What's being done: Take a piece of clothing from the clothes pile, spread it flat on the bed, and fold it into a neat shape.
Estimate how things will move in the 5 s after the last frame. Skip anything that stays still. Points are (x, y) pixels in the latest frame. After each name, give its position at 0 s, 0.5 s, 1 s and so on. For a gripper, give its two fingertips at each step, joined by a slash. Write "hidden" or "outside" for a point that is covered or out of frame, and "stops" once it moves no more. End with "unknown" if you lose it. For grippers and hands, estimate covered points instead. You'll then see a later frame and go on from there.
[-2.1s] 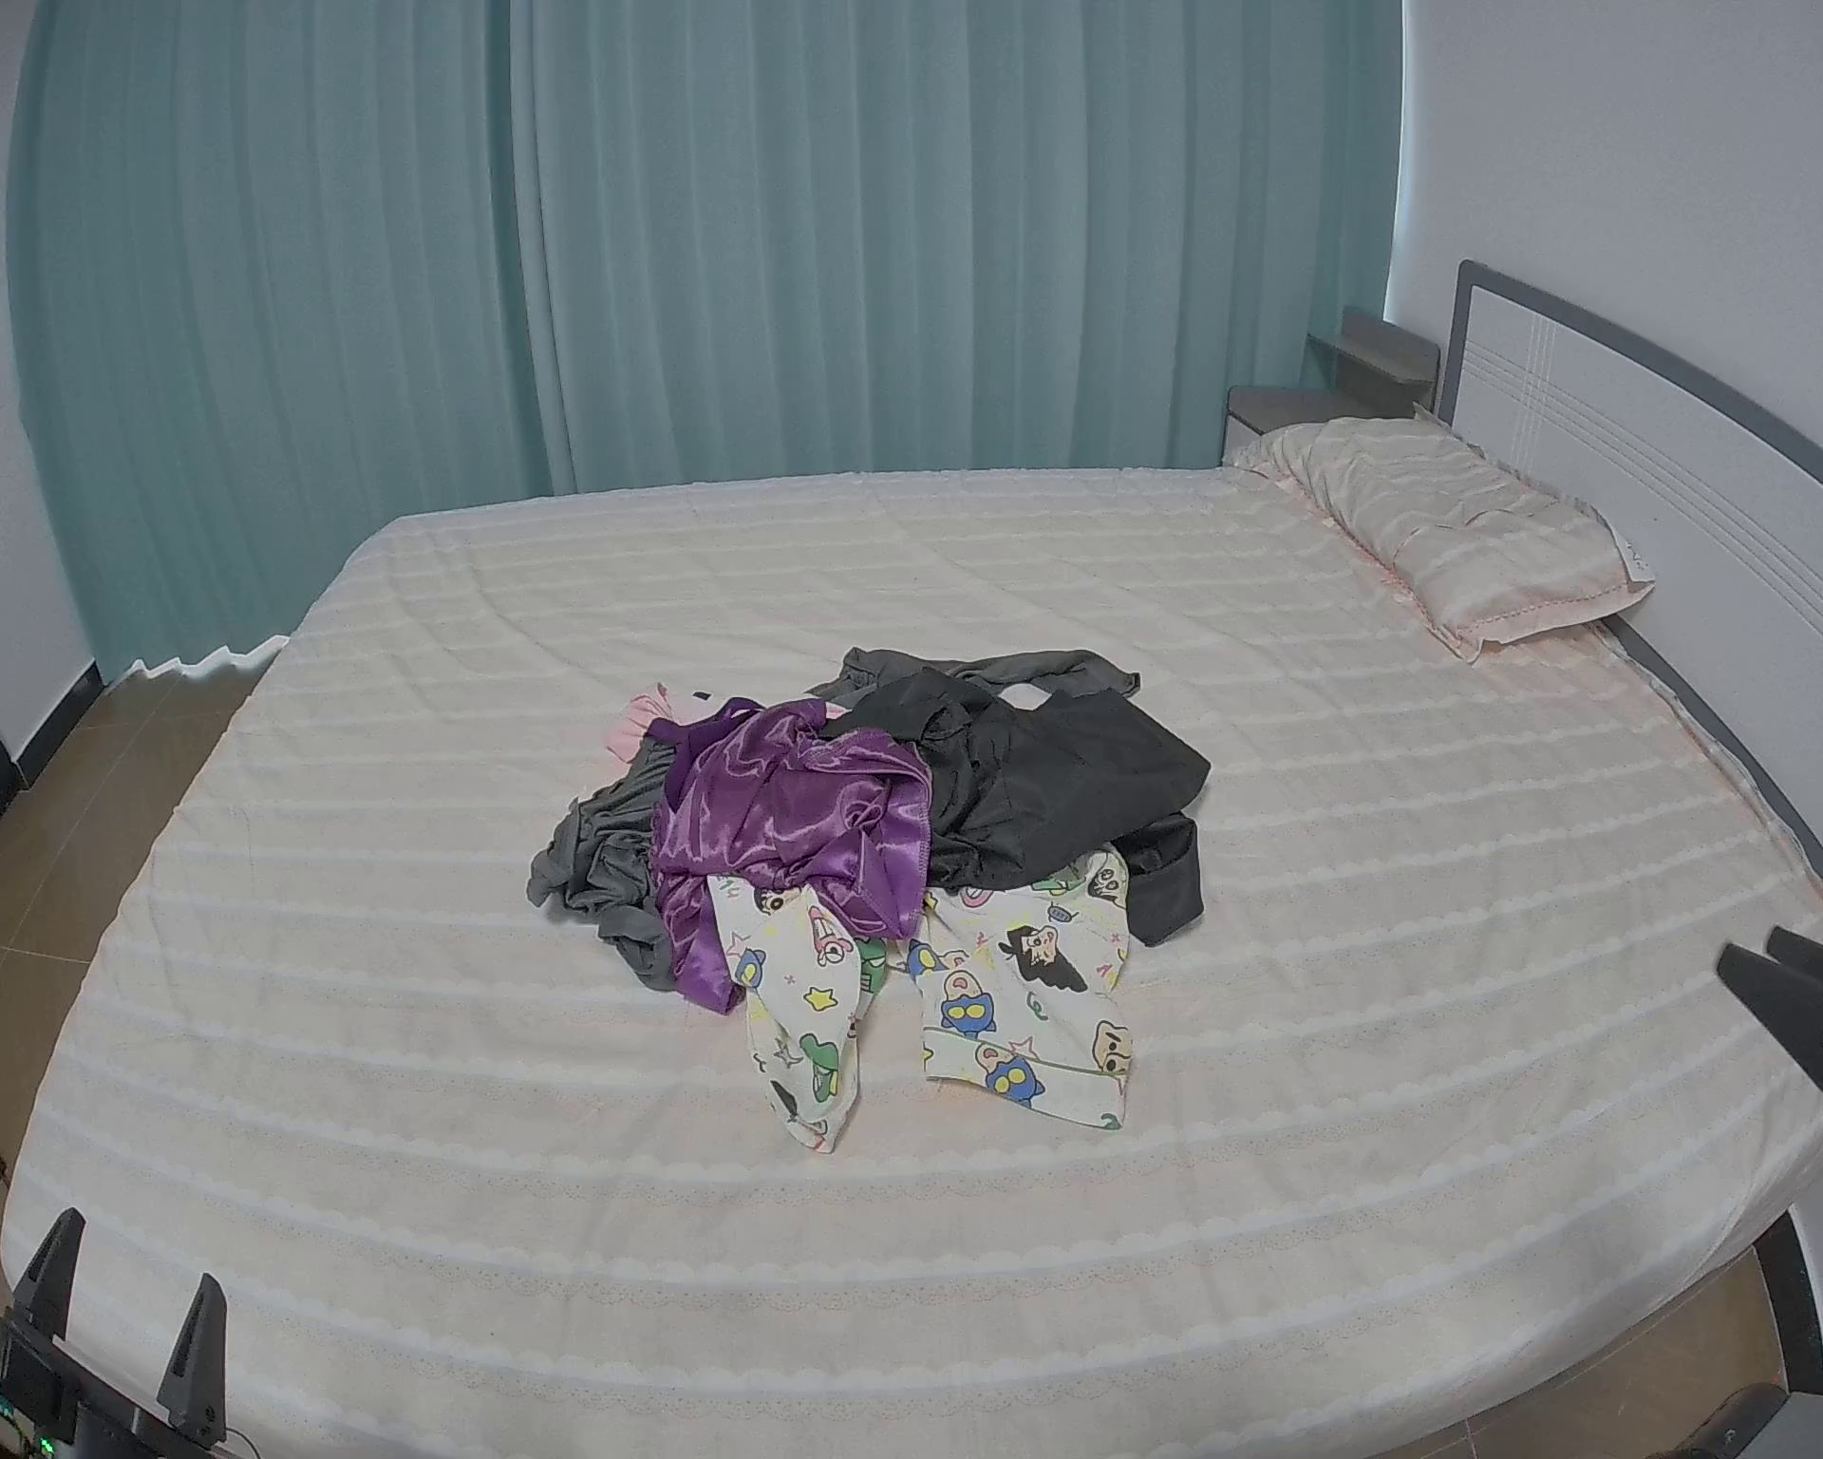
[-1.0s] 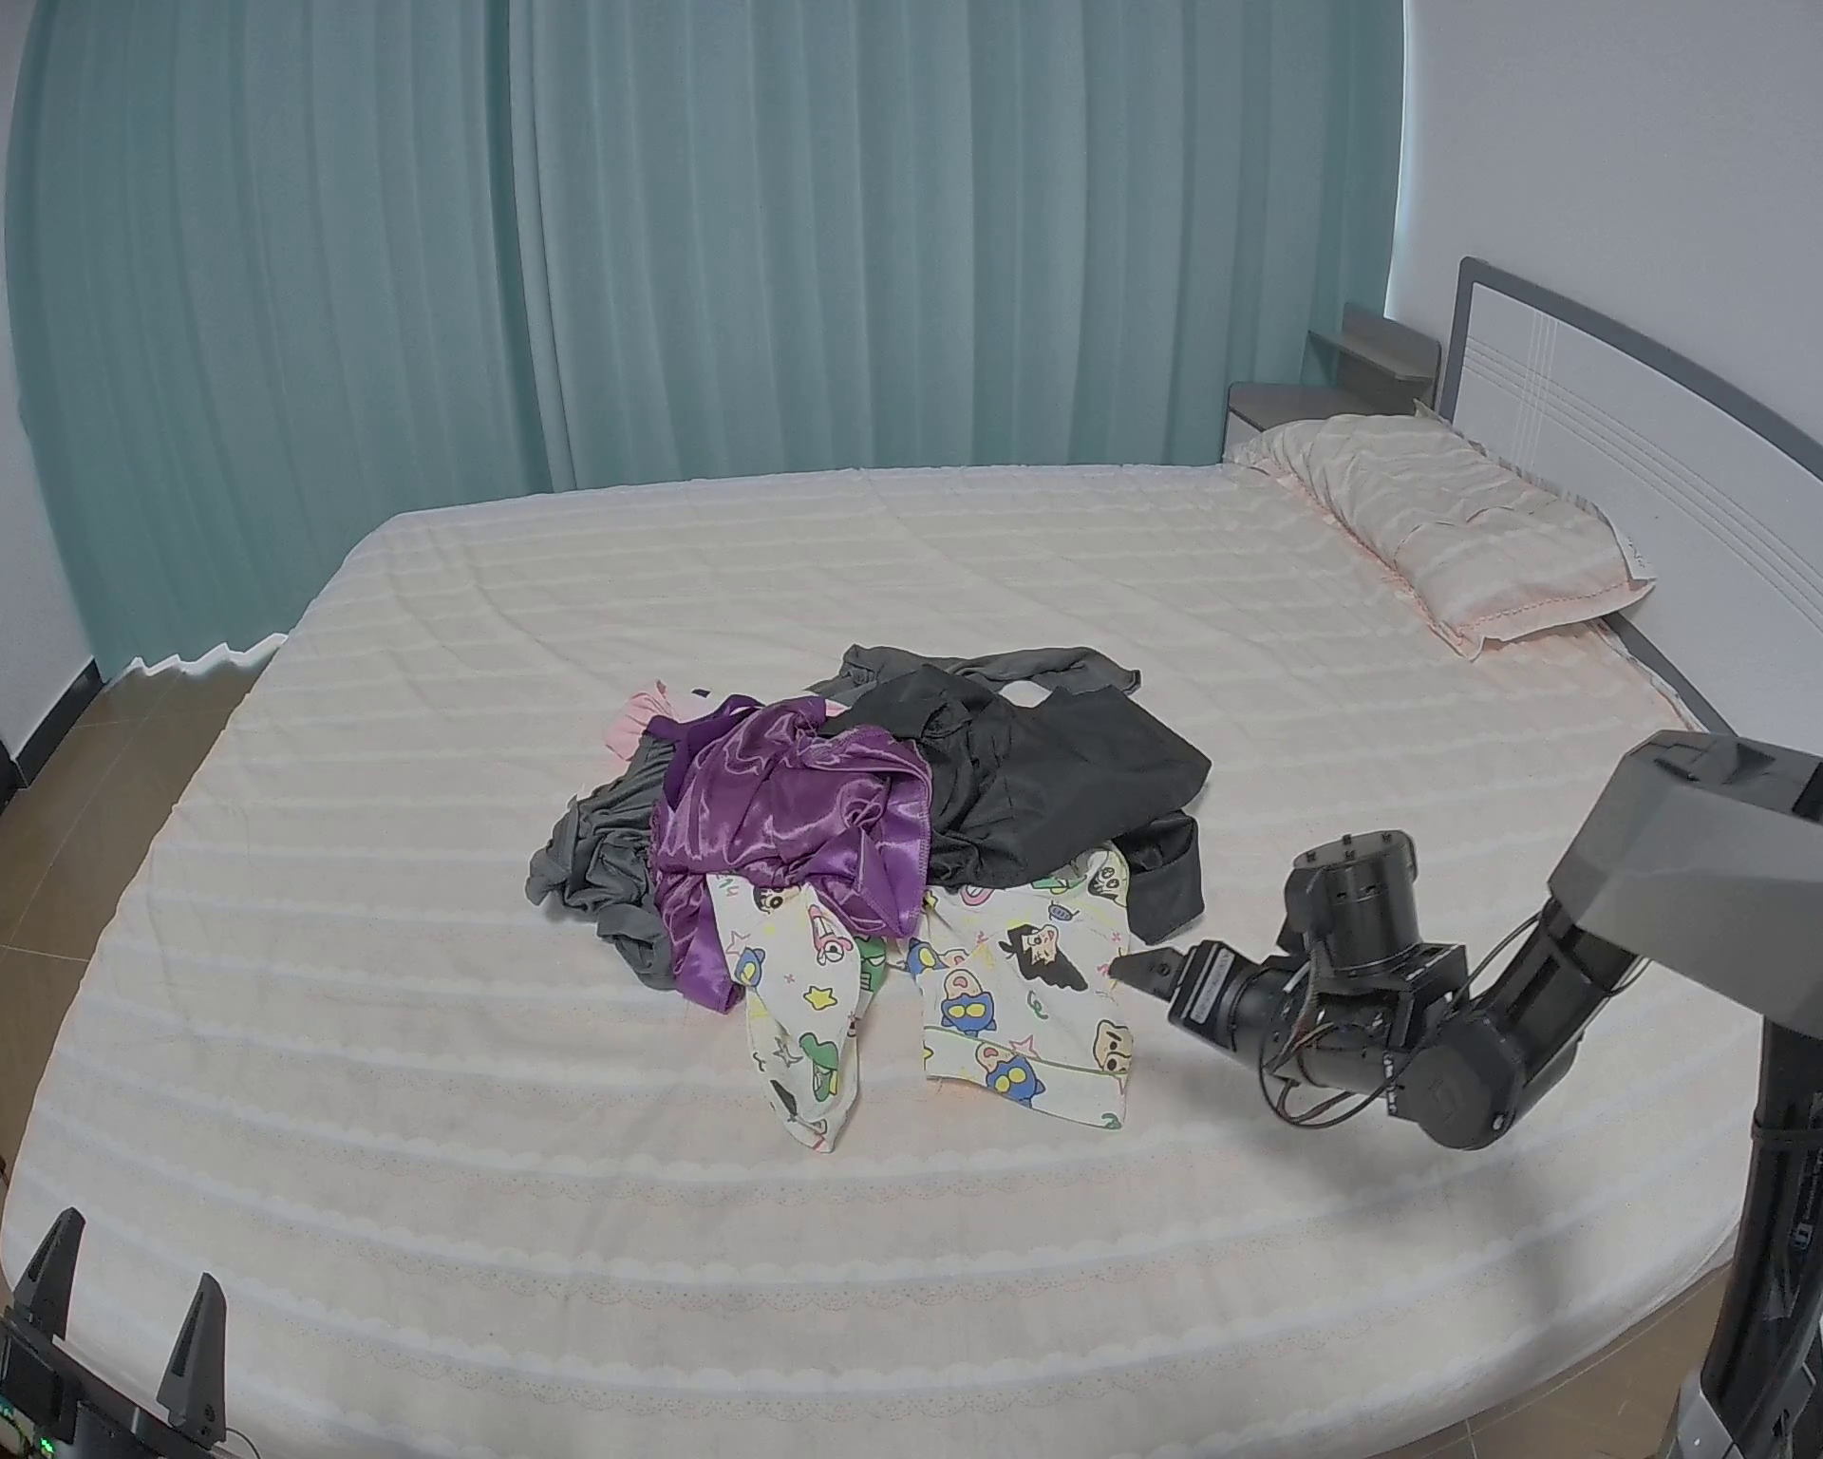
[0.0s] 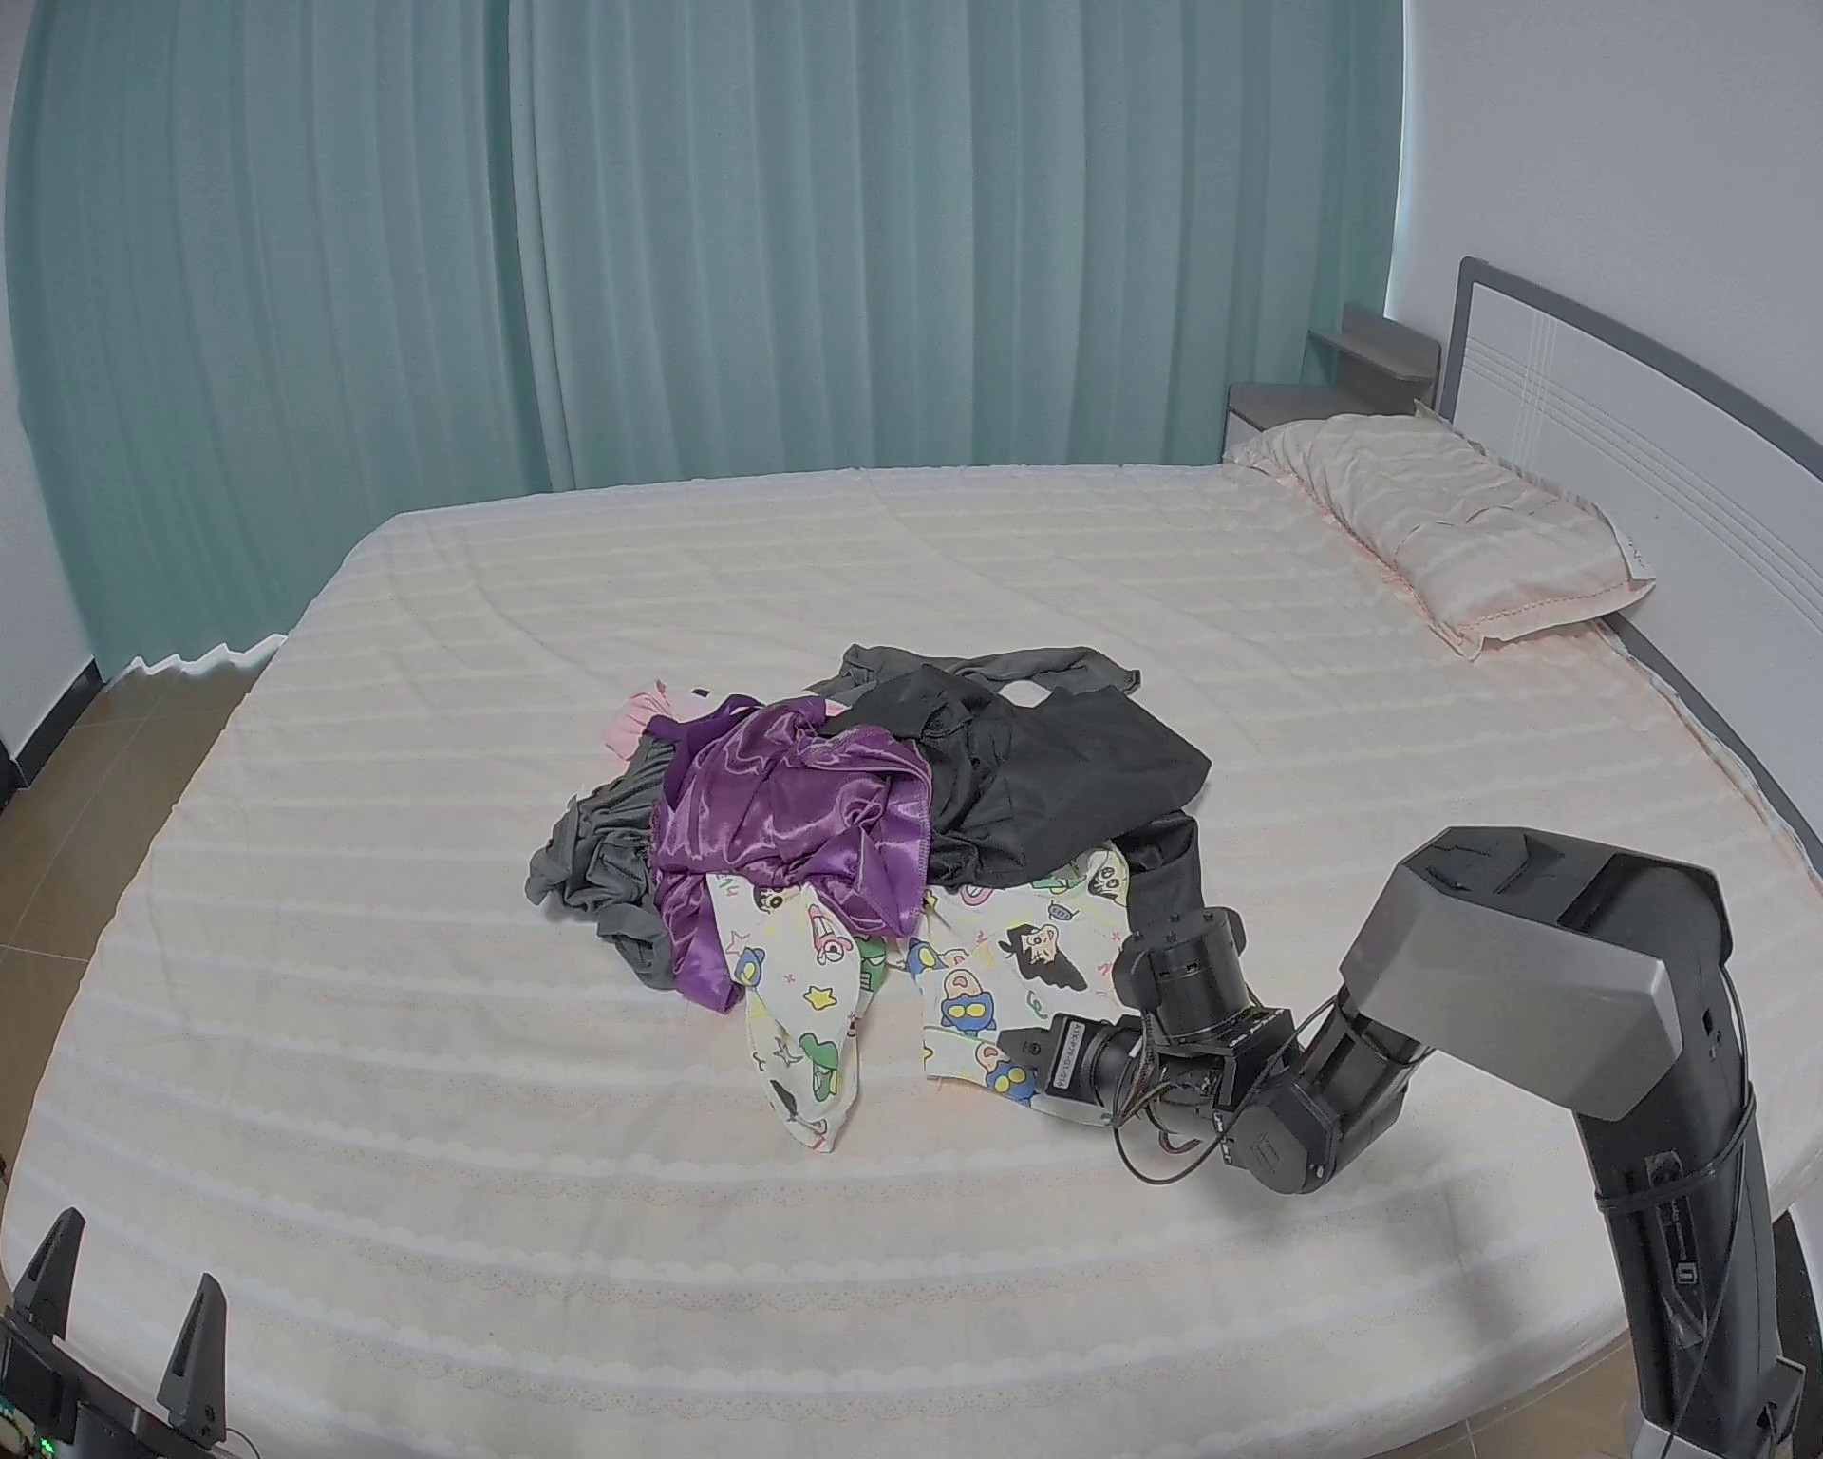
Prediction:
white cartoon-print pajama shirt: (926, 969) (926, 969) (934, 966) (974, 983) (1031, 983) (1047, 976) (1054, 966) (1059, 956) (1059, 945) (1064, 941) (1044, 982)
robot's left gripper: (80, 1214)/(207, 1277) (79, 1214)/(207, 1277) (79, 1214)/(208, 1277) (21, 1144)/(121, 1225) (176, 1018)/(282, 1141) (557, 986)/(727, 1058) (786, 991)/(978, 1010) (792, 955)/(958, 933) (712, 1033)/(847, 1007) (736, 1067)/(760, 1061) (641, 984)/(646, 982)
robot's right gripper: (1007, 1036)/(1101, 1059) (1044, 1045)/(1050, 1047) (1090, 1014)/(1095, 1017) (1168, 926)/(1172, 927) (1279, 785)/(1278, 787) (1258, 696)/(1257, 700) (1226, 663)/(1225, 667) (1244, 605)/(1243, 610) (1257, 520)/(1257, 526) (1267, 533)/(1268, 538) (1285, 674)/(1286, 679)

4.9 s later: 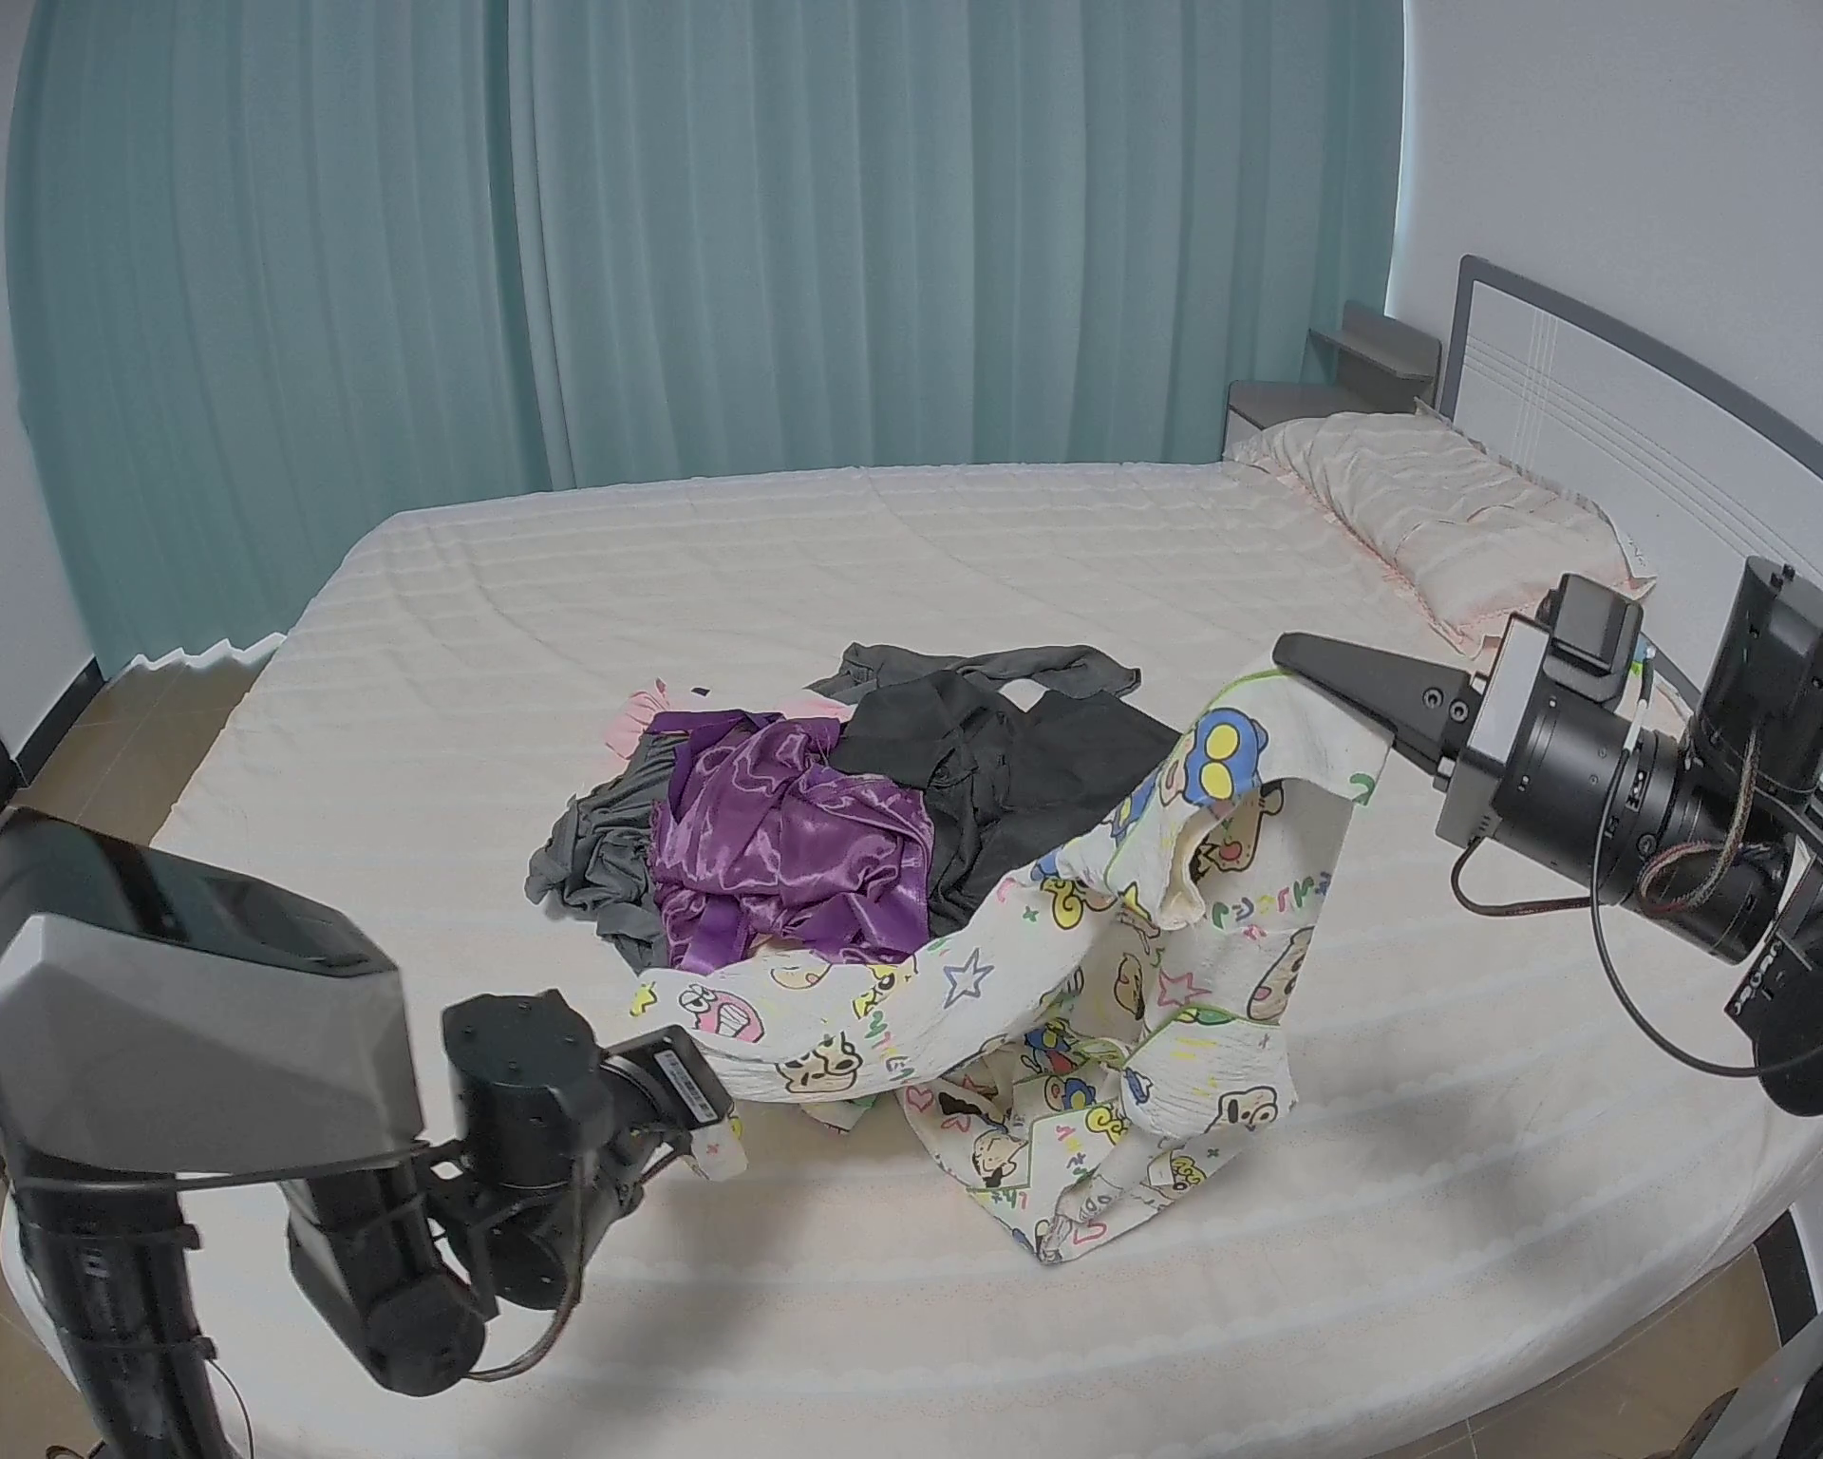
white cartoon-print pajama shirt: (1060, 992) (983, 943) (925, 1036) (909, 1085) (901, 1066) (904, 1054) (914, 1055) (940, 1063) (962, 1073) (975, 1075) (986, 1077)
purple satin garment: (789, 846) (789, 849) (792, 855) (796, 850) (802, 811) (808, 783) (835, 781) (931, 781) (1026, 781) (1106, 783) (1171, 784)
gray garment: (618, 861) (618, 861) (618, 861) (620, 853) (632, 817) (646, 789) (672, 787) (763, 787) (861, 787) (947, 788) (1017, 789)
robot's left gripper: (670, 1019)/(675, 1017) (514, 850)/(520, 847) (505, 891)/(511, 888) (553, 953)/(559, 950) (562, 967)/(568, 964) (555, 957)/(560, 954) (552, 960)/(558, 957) (556, 965)/(562, 962) (562, 963)/(568, 961) (556, 946)/(562, 943) (562, 935)/(567, 932)
robot's right gripper: (1284, 648)/(1286, 653) (1311, 554)/(1312, 560) (1258, 766)/(1259, 770) (1223, 872)/(1224, 875) (1226, 870)/(1228, 873) (1231, 865)/(1232, 868) (1232, 864)/(1233, 867) (1239, 854)/(1240, 858) (1245, 848)/(1246, 851) (1255, 837)/(1256, 840) (1270, 817)/(1270, 821)

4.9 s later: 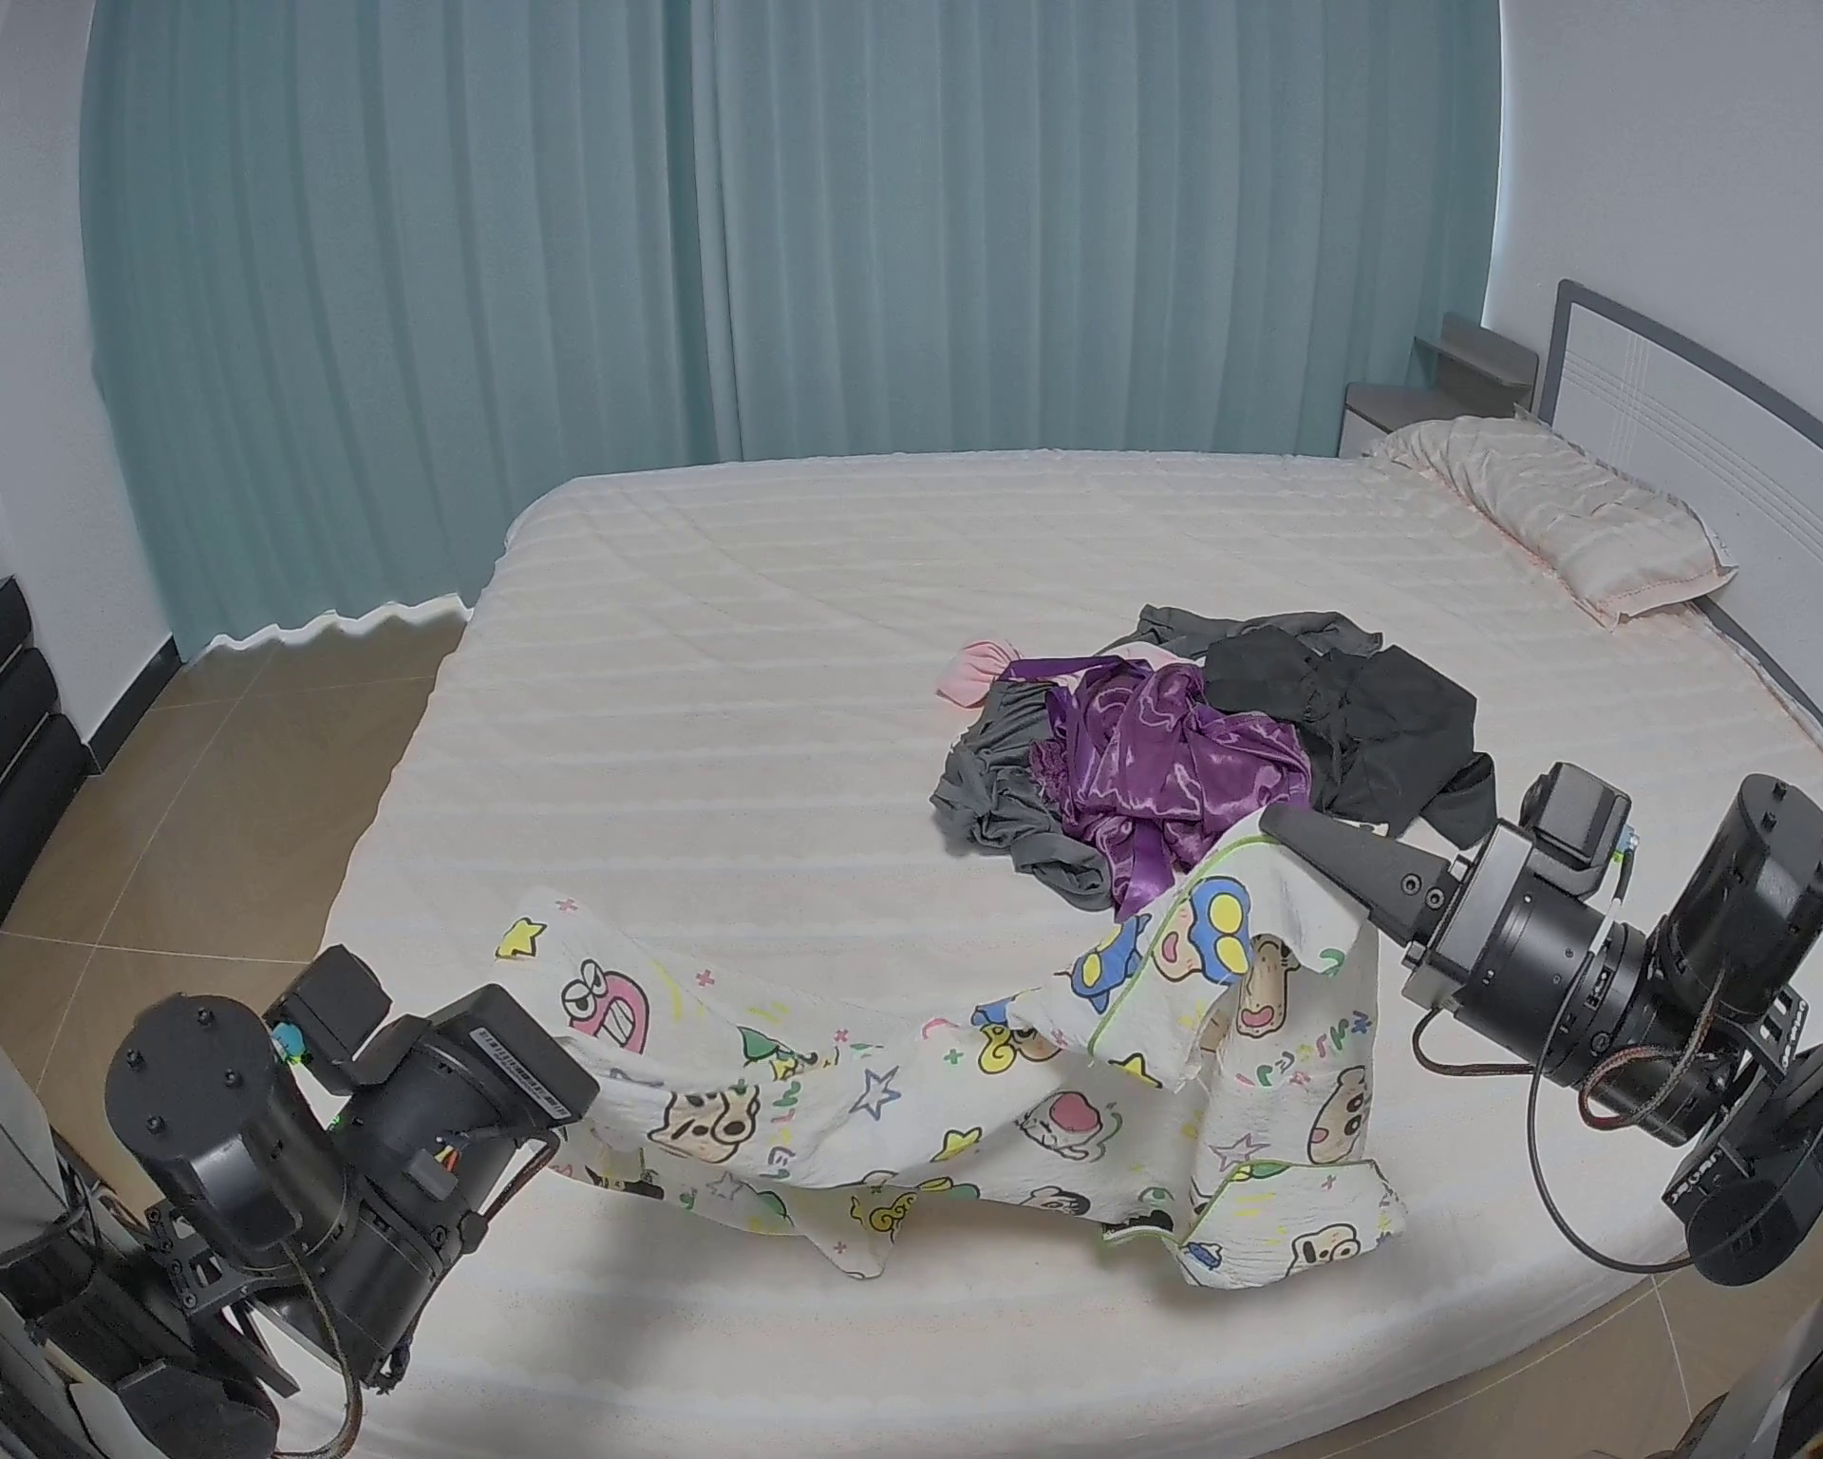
white cartoon-print pajama shirt: (986, 1077) (986, 1077) (1000, 1083) (1000, 1086) (1008, 1067) (1009, 1022) (1015, 977) (1025, 944) (1035, 911) (1055, 939) (1031, 976)
purple satin garment: (1171, 784) (1171, 784) (1194, 781) (1268, 789) (1268, 789) (1257, 764) hidden hidden hidden hidden (1245, 727)
gray garment: (1017, 789) (1017, 789) (1043, 789) (1120, 792) (1120, 792) (1113, 767) hidden hidden hidden hidden hidden
robot's left gripper: (564, 937)/(569, 934) (565, 937)/(571, 934) (569, 949)/(574, 946) (572, 952)/(577, 950) (571, 954)/(576, 951) (522, 906)/(527, 902) (463, 869)/(468, 866) (322, 783)/(326, 780) (232, 705)/(234, 701) (262, 806)/(265, 802) (390, 894)/(394, 890)
robot's right gripper: (1270, 818)/(1271, 821) (1271, 818)/(1272, 821) (1271, 818)/(1272, 821) (1271, 818)/(1272, 821) (1293, 799)/(1293, 802) (1373, 726)/(1373, 730) (1507, 605)/(1503, 611) (1756, 502)/(1747, 507) outside (1750, 277)/(1744, 285) (1522, 381)/(1521, 388)

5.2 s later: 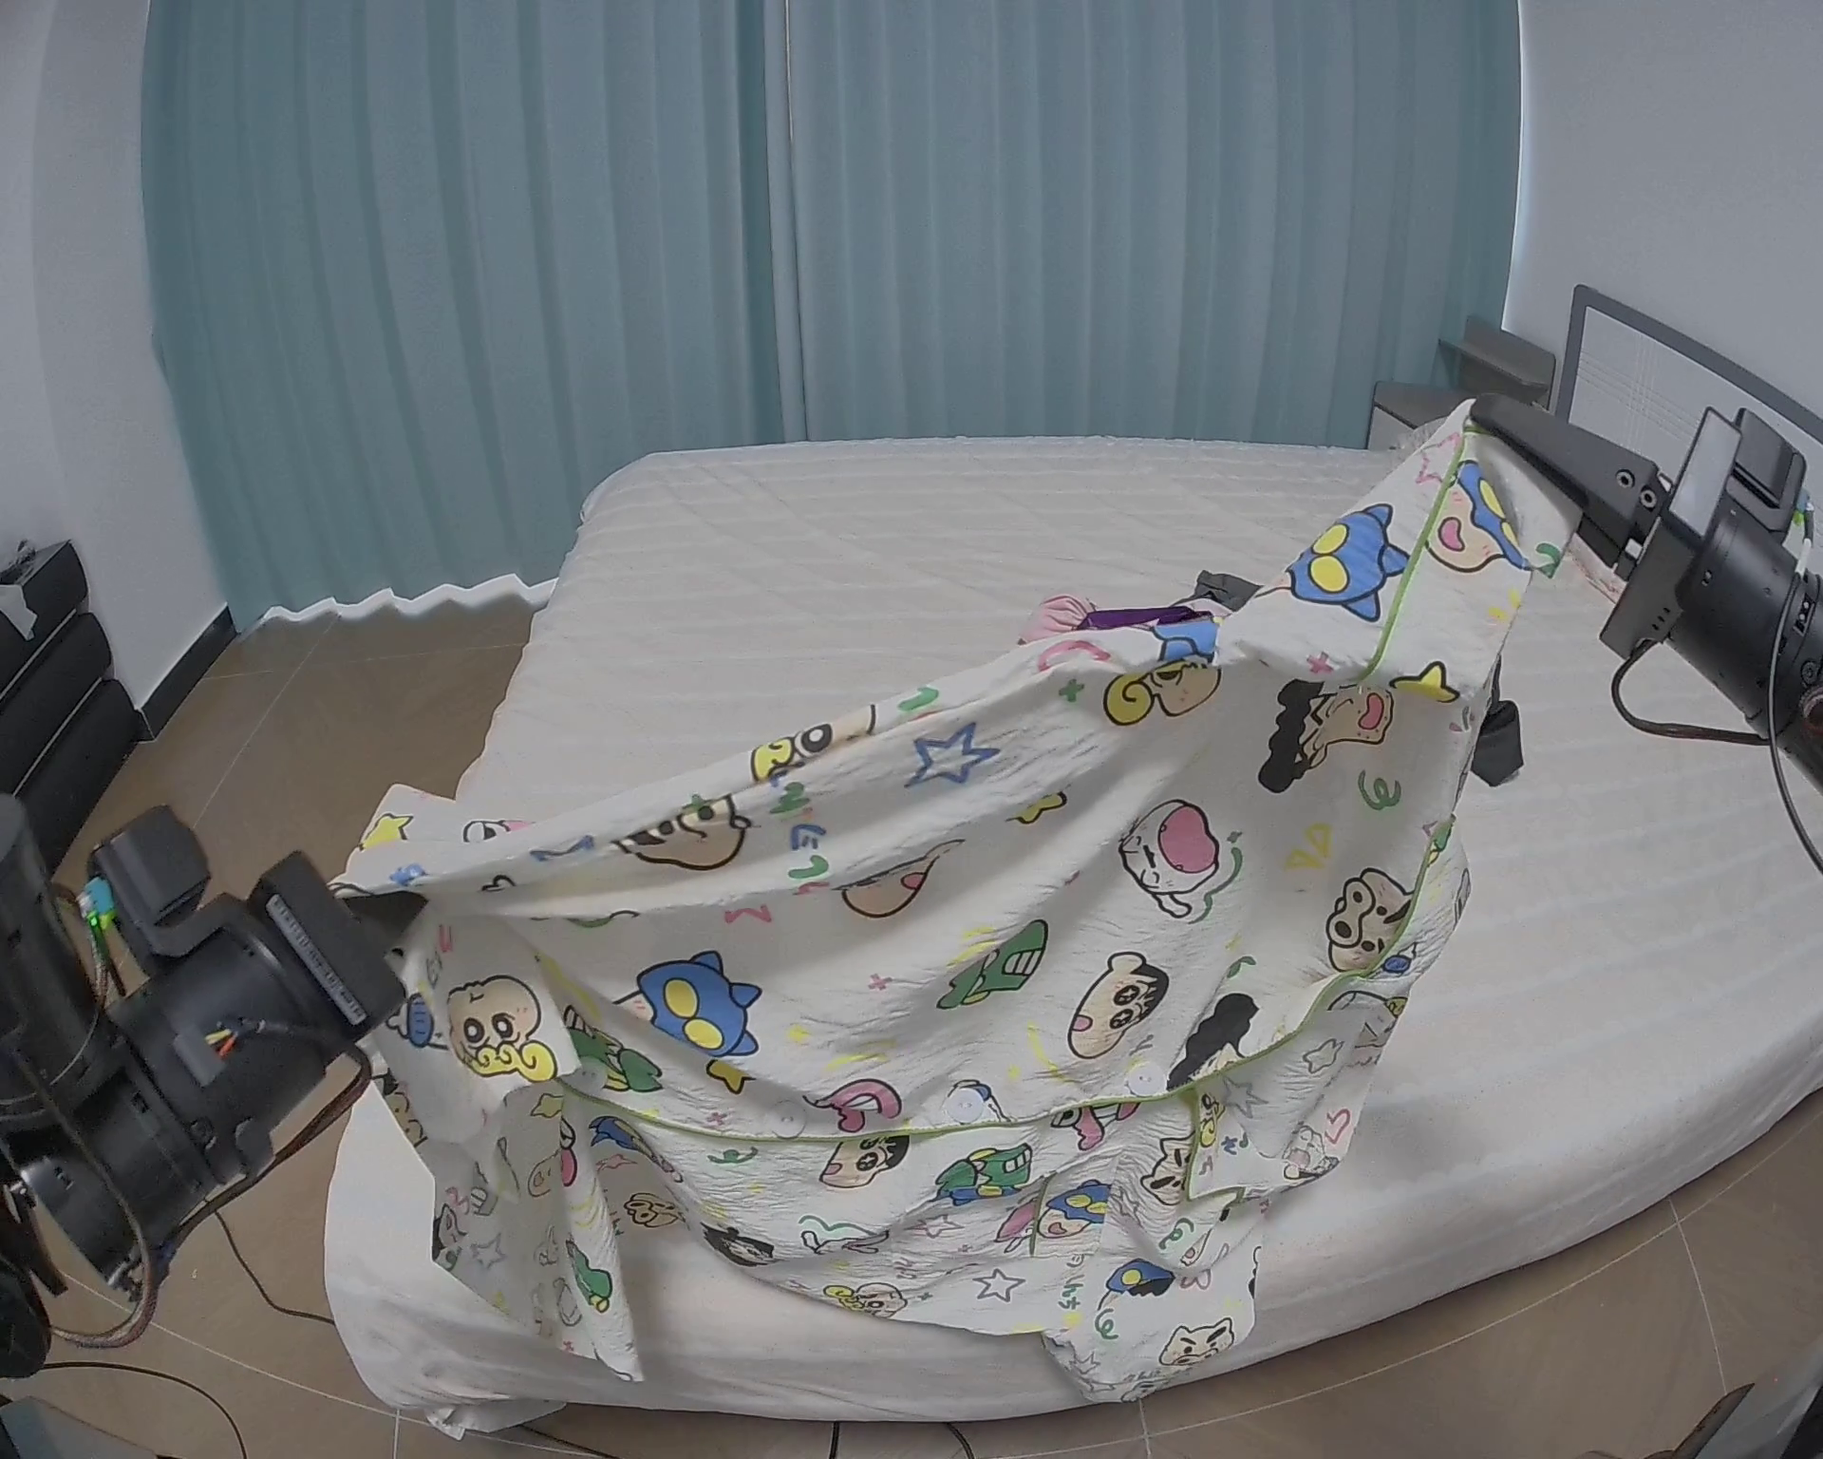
white cartoon-print pajama shirt: (1008, 983) (1000, 1014) (974, 1054) (954, 1080) (950, 1092) (944, 1100) (937, 1105) stops
purple satin garment: (1245, 727) (1268, 778) (1273, 795) (1273, 795) (1279, 817) stops
robot's left gripper: (440, 858)/(445, 854) (583, 782)/(588, 777) (659, 826)/(663, 822) (666, 849)/(670, 844) (669, 855)/(674, 850) (650, 864)/(666, 848) (555, 907)/(631, 820) (505, 904)/(575, 816) (501, 919)/(569, 826) (491, 933)/(554, 828) (485, 977)/(543, 858)
robot's right gripper: (1482, 406)/(1481, 413) (1354, 473)/(1355, 479) (1228, 602)/(1231, 607) (1188, 680)/(1191, 684) (1167, 686)/(1170, 690) (1144, 692)/(1148, 696) (1093, 662)/(1155, 753) (1094, 648)/(1146, 749) (1121, 753)/(1158, 865) (1122, 618)/(1162, 733) (1162, 726)/(1221, 821)

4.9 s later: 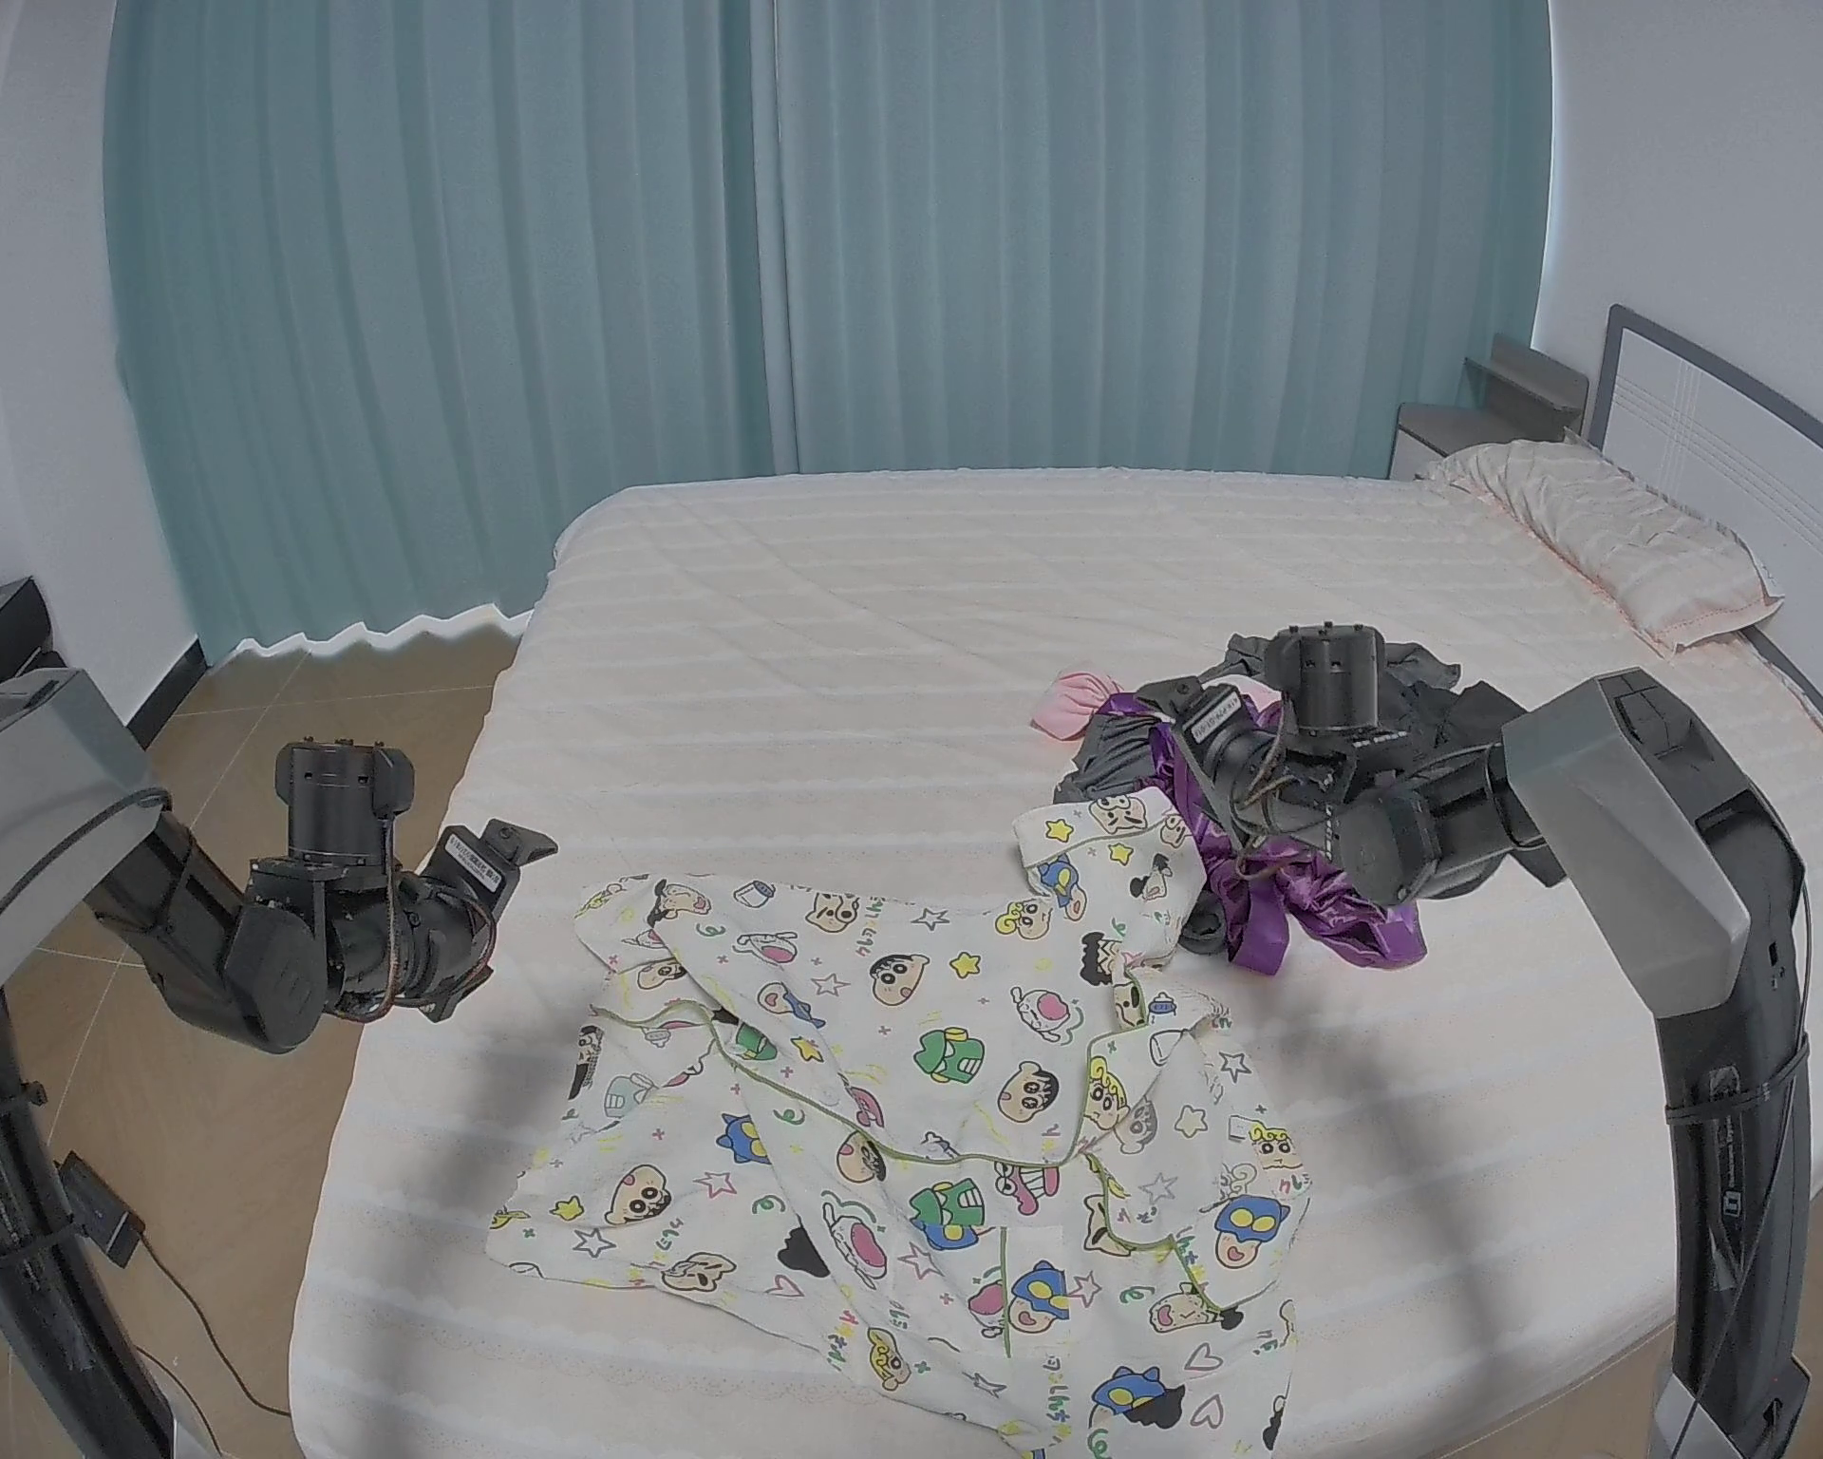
gray garment: (1128, 826) (1128, 826) (1128, 826) (1128, 826) (1128, 826) (1138, 824) (1162, 817) (1186, 811) (1199, 821) (1210, 835) (1219, 846)
robot's left gripper: (487, 963)/(547, 849) (468, 1014)/(506, 871) (469, 1028)/(501, 880) (469, 1029)/(501, 882) (472, 1036)/(505, 890) (473, 1037)/(505, 891) (471, 1035)/(504, 889) (471, 1037)/(503, 891) (473, 1037)/(505, 890) (486, 1053)/(520, 905) (495, 1113)/(525, 961)
robot's right gripper: (1149, 697)/(1204, 797) (1209, 808)/(1271, 894) (1204, 858)/(1262, 947) (1207, 875)/(1266, 961) (1228, 878)/(1286, 963) (1180, 893)/(1250, 970) (1244, 911)/(1250, 918) (1374, 806)/(1379, 814) (1427, 783)/(1436, 798) (1401, 806)/(1467, 877) (1410, 850)/(1482, 911)

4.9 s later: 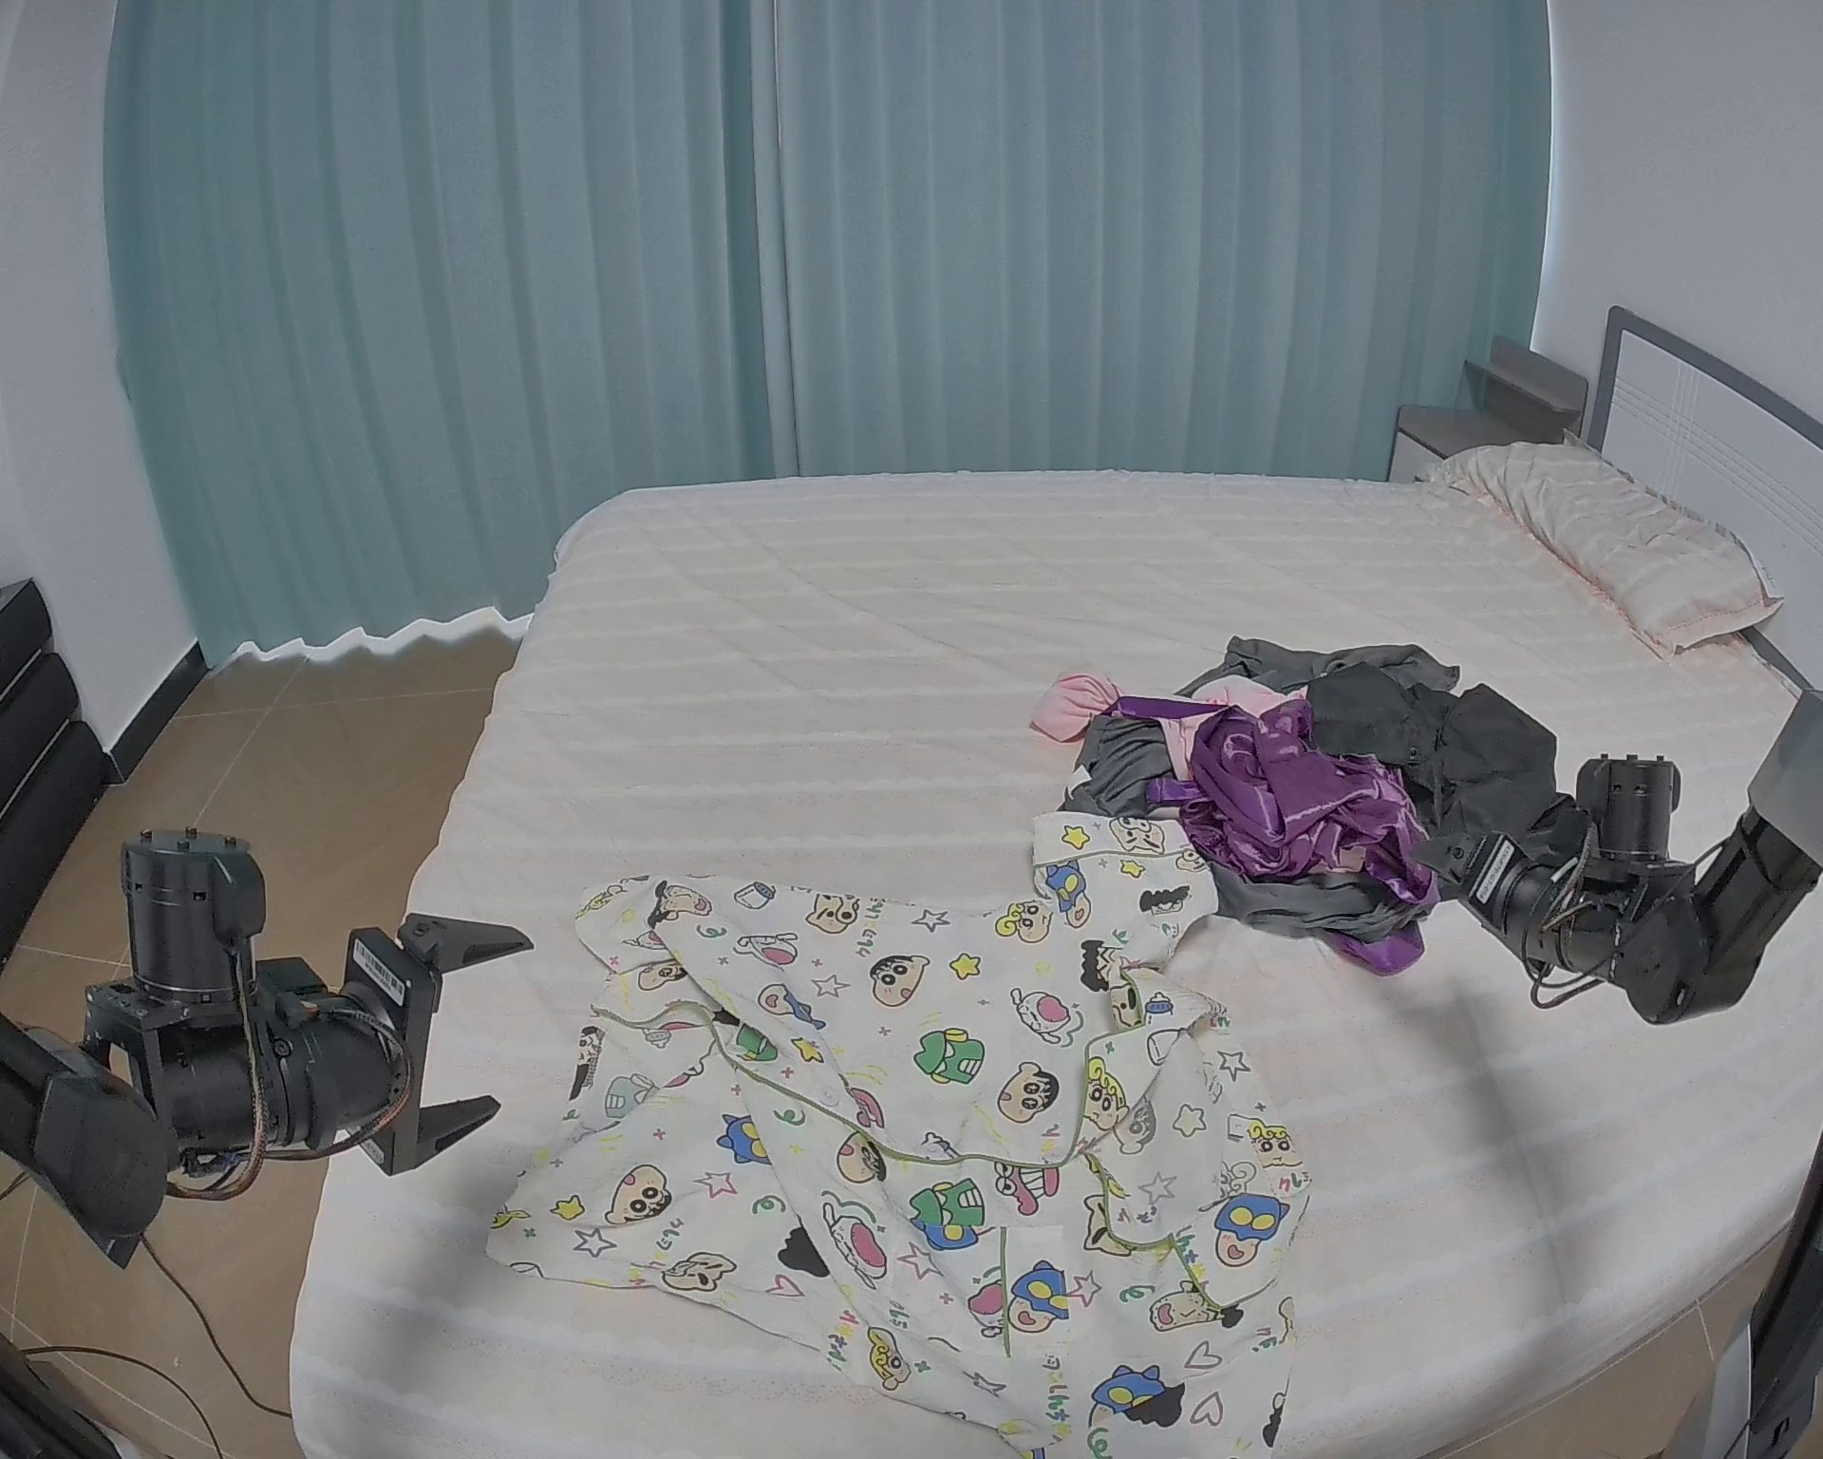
white cartoon-print pajama shirt: (937, 1120) (937, 1120) (937, 1120) (937, 1120) (937, 1120) (942, 1120) (966, 1122) (990, 1125) (994, 1126) (993, 1094) (991, 1054)
purple satin garment: (1302, 812) (1302, 812) (1302, 812) (1302, 812) (1302, 812) (1302, 812) (1302, 812) (1302, 812) (1302, 812) (1290, 786) (1276, 753)
gray garment: (1219, 846) (1219, 846) (1219, 846) (1219, 846) (1219, 846) (1219, 846) (1219, 846) (1219, 846) (1219, 846) (1210, 818) (1199, 782)
robot's left gripper: (494, 1096)/(524, 944) (500, 1164)/(544, 1027) (517, 1222)/(573, 1100) (517, 1226)/(573, 1105) (517, 1226)/(573, 1104) (517, 1226)/(573, 1104) (518, 1230)/(574, 1108) (522, 1240)/(582, 1120) (525, 1250)/(586, 1132) (533, 1258)/(594, 1139) (526, 1241)/(595, 1128)
robot's right gripper: (1415, 854)/(1485, 920) (1322, 967)/(1401, 1007) (1234, 1059)/(1316, 1070) (1195, 1099)/(1279, 1104) (1232, 1097)/(1253, 1100) (1259, 1098)/(1262, 1099) (1358, 1089)/(1361, 1090) (1417, 1081)/(1421, 1081) (1394, 1037)/(1484, 1067) (1333, 1090)/(1431, 1118) (1283, 1142)/(1386, 1165)

